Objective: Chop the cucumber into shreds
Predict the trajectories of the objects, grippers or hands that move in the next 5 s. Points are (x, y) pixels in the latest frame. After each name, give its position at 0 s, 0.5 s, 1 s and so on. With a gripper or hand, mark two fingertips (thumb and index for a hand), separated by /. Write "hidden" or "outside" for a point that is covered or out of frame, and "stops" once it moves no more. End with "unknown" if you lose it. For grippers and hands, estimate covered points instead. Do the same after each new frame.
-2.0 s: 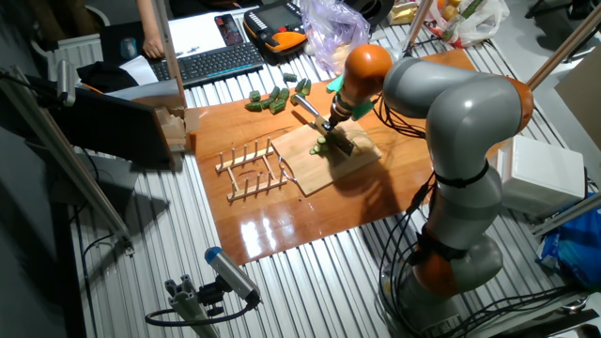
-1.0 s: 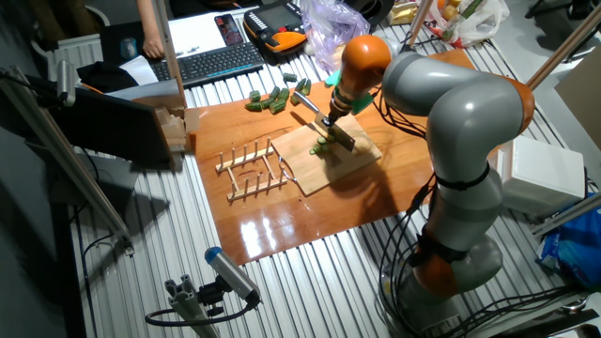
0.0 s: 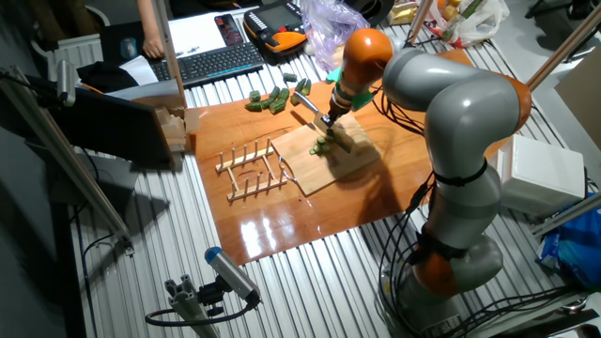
steel cleaver knife: (330, 127) (333, 127) (334, 128) (334, 130) (336, 126) (339, 123) stops
gripper: (326, 126)/(326, 126) (331, 123)/(331, 123) (330, 126)/(330, 125) (330, 128)/(330, 128) (334, 121)/(334, 120) (334, 121)/(335, 120) (336, 120)/(337, 119) (335, 124)/(336, 123) (334, 120)/(335, 120) stops

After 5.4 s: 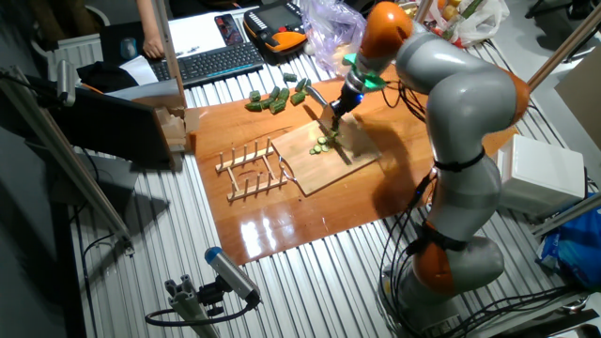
steel cleaver knife: (334, 125) (326, 125) (320, 126) (318, 128) (318, 130) (318, 133) (318, 133) (319, 131) (319, 128) (318, 130) (316, 134)
gripper: (331, 121)/(332, 121) (324, 126)/(325, 126) (320, 129)/(321, 129) (319, 130)/(320, 130) (318, 135)/(319, 135) (320, 134)/(321, 134) (318, 138)/(318, 138) (321, 131)/(322, 131) (320, 131)/(321, 131) (320, 131)/(320, 131) (317, 137)/(318, 137)

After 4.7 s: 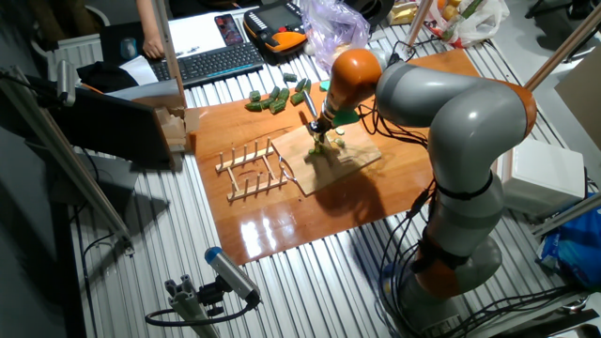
steel cleaver knife: (317, 131) (315, 136) (319, 131) (321, 125) (320, 123) (319, 121) (319, 119) (319, 117) stops
dark green cucumber chunk: (254, 107) (254, 107) (254, 107) (254, 107) (254, 107) (254, 107) (254, 107) (269, 113) (289, 120) (306, 126) (300, 122)
human hand: (163, 51)/(158, 57) (163, 51)/(158, 57) (163, 51)/(158, 57) (163, 51)/(158, 57) (163, 51)/(158, 57) (163, 51)/(158, 57) (168, 45)/(162, 53) (211, 68)/(205, 76) (263, 98)/(259, 106) (306, 122)/(302, 130) (298, 118)/(295, 125)
gripper: (319, 133)/(319, 133) (316, 140)/(316, 140) (318, 137)/(319, 137) (321, 127)/(322, 127) (321, 123)/(321, 123) (319, 121)/(320, 120) (317, 119)/(317, 119) (321, 117)/(322, 116) stops

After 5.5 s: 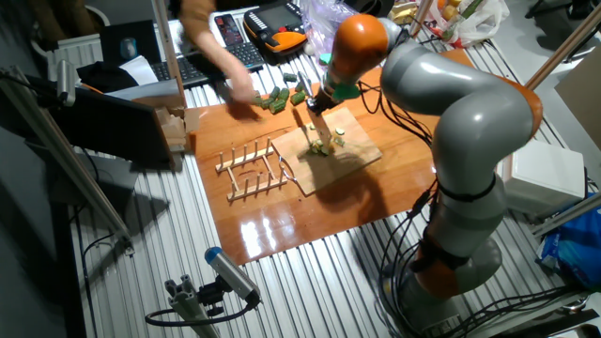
steel cleaver knife: (316, 115) (303, 122) (292, 131) (291, 128) (290, 127) (288, 126) (285, 125) (280, 126) (272, 130) (264, 134) (265, 140)
dark green cucumber chunk: (254, 100) (239, 99) stops
human hand: (255, 95)/(251, 103) (237, 85)/(231, 95) (186, 26)/(180, 33) (161, 23)/(155, 29) stops
gripper: (315, 114)/(316, 114) (304, 122)/(304, 122) (292, 136)/(293, 136) (293, 134)/(293, 134) (291, 132)/(292, 132) (291, 132)/(292, 131) (290, 131)/(291, 131) (277, 128)/(277, 128) (262, 136)/(263, 136) stops

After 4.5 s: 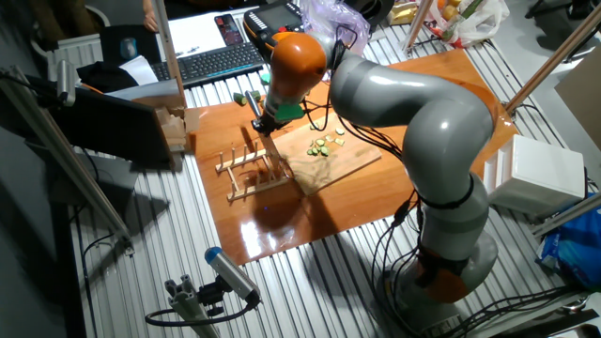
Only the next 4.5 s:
steel cleaver knife: (264, 134) (265, 140) (265, 146) (264, 152) (264, 154) stops
human hand: (160, 25)/(156, 32) (160, 25)/(156, 32) (160, 25)/(156, 32) (160, 25)/(156, 32) (160, 25)/(156, 32) (160, 25)/(156, 32) (160, 25)/(156, 32) (184, 26)/(180, 36) (227, 32)/(224, 45) (240, 40)/(239, 53)
gripper: (265, 134)/(265, 134) (267, 135)/(267, 134) (266, 146)/(267, 145) (266, 151)/(266, 151) (265, 151)/(267, 151) (263, 151)/(271, 149) (264, 151)/(272, 148) (269, 140)/(270, 140) (273, 131)/(273, 131) (273, 131)/(273, 131)

